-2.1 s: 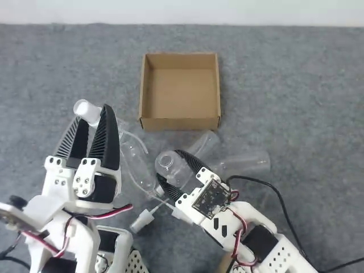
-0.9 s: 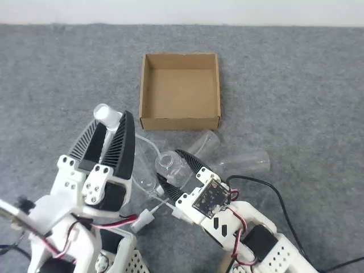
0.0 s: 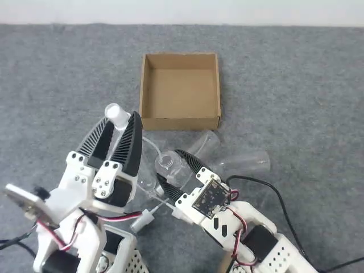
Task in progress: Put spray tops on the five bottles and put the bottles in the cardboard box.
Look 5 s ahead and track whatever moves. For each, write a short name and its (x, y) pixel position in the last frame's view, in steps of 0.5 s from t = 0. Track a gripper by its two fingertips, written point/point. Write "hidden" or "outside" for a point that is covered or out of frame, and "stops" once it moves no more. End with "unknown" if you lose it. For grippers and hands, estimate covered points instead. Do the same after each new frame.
white spray top: (123, 121) (141, 129) (148, 131) (155, 134) (162, 137) (166, 140) (171, 143) (173, 145) (174, 146) stops
clear plastic bottle: (173, 168) (175, 167) (177, 165) (179, 164) (180, 163) (181, 163) (181, 163) (183, 162) (184, 160) stops
left gripper: (107, 116)/(135, 111) (129, 121)/(155, 121) (138, 123)/(162, 124) (147, 125)/(169, 128) (155, 127)/(175, 132) (160, 130)/(180, 136) (166, 132)/(185, 140) (165, 132)/(185, 141) (159, 130)/(184, 141) (153, 129)/(182, 141) (136, 122)/(166, 130)
right gripper: (156, 173)/(175, 150) (158, 171)/(176, 148) (160, 170)/(178, 147) (163, 169)/(180, 146) (164, 168)/(182, 144) (165, 168)/(183, 144) (165, 168)/(183, 144) (166, 166)/(184, 143) (167, 164)/(186, 142) (168, 162)/(188, 141) (168, 161)/(188, 140)

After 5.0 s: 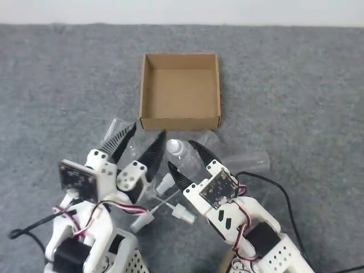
white spray top: (175, 148) (176, 145) (177, 143) (185, 146) (190, 148) (190, 148) (190, 148) (193, 146) stops
clear plastic bottle: (187, 159) (186, 154) (185, 151) (185, 149) (186, 149) (187, 148) (187, 148) (190, 145) stops
left gripper: (136, 122)/(166, 130) (123, 118)/(152, 122) (127, 116)/(157, 119) (146, 119)/(174, 126) (143, 121)/(171, 127) (125, 119)/(154, 123) (107, 118)/(137, 118) (102, 130)/(129, 127) (106, 130)/(131, 127) (109, 129)/(133, 127) (108, 126)/(132, 123)
right gripper: (168, 161)/(188, 140) (167, 156)/(188, 136) (166, 153)/(187, 133) (166, 152)/(188, 131) (167, 152)/(189, 131) (169, 152)/(191, 131) (170, 152)/(192, 131) (173, 150)/(196, 130) stops

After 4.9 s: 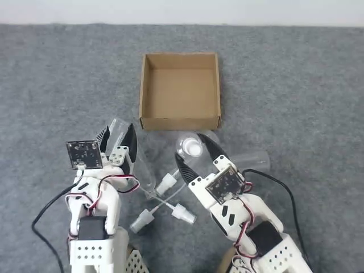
white spray top: (192, 147) (197, 144) (204, 143) (196, 130) (182, 114) (164, 95) (152, 69) (152, 48) (154, 43) stops
clear plastic bottle: (190, 147) (192, 142) (196, 135) (190, 124) (180, 112) (167, 102) (160, 85) (159, 68) (159, 63) stops
right gripper: (175, 152)/(197, 133) (177, 147)/(201, 128) (181, 142)/(206, 120) (174, 132)/(200, 109) (164, 120)/(189, 97) (150, 106)/(174, 84) (142, 85)/(165, 66) (143, 64)/(167, 52) (143, 57)/(168, 49) stops

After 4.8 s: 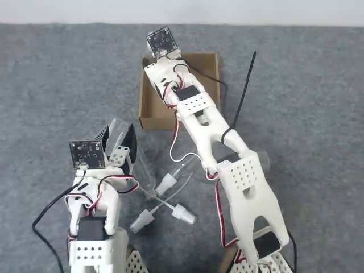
white spray top: (154, 43) (160, 39) stops
right gripper: (143, 58)/(168, 50) (146, 56)/(173, 51) (150, 61)/(176, 55) (151, 67)/(178, 59) (154, 72)/(180, 63) (157, 77)/(182, 67) (158, 79)/(183, 68) (164, 84)/(187, 71) (170, 96)/(190, 80) (172, 113)/(189, 93) (181, 131)/(192, 108)

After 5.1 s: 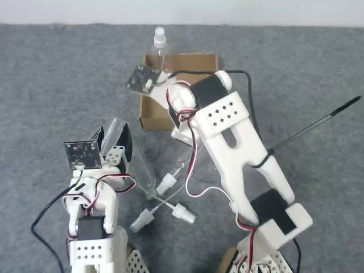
right gripper: (183, 135)/(193, 111) (197, 155)/(201, 130) (215, 167)/(215, 141) (225, 174)/(223, 148) (231, 178)/(228, 152) (234, 179)/(231, 154) (234, 177)/(231, 153) (231, 176)/(232, 153) (229, 175)/(233, 154) (221, 173)/(231, 154) (212, 170)/(229, 154)

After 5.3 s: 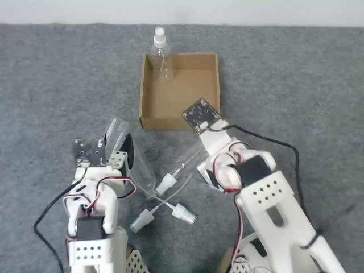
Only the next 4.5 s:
white spray top: (170, 180) (170, 180) (170, 180) (170, 180) (170, 180) (170, 180) (170, 180) (168, 177) (161, 169) (155, 161)
clear plastic bottle: (139, 167) (139, 167) (139, 167) (138, 167) (137, 167) (136, 167) (134, 167) (132, 168) (130, 171) (127, 173)
clear plastic bottle: (112, 142) (112, 142) (112, 142) (111, 142) (111, 142) (110, 142) (109, 141) (105, 140) (96, 137) (88, 135)
left gripper: (105, 134)/(129, 133) (121, 142)/(144, 144) (136, 150)/(157, 155) (142, 158)/(162, 167) (149, 167)/(166, 179) (155, 174)/(170, 189) (157, 175)/(169, 188) (156, 173)/(165, 185) (149, 165)/(156, 177) (143, 158)/(146, 169)
right gripper: (209, 168)/(227, 154) (211, 162)/(232, 150) (213, 156)/(235, 146) (215, 154)/(237, 145) (216, 153)/(239, 143) stops

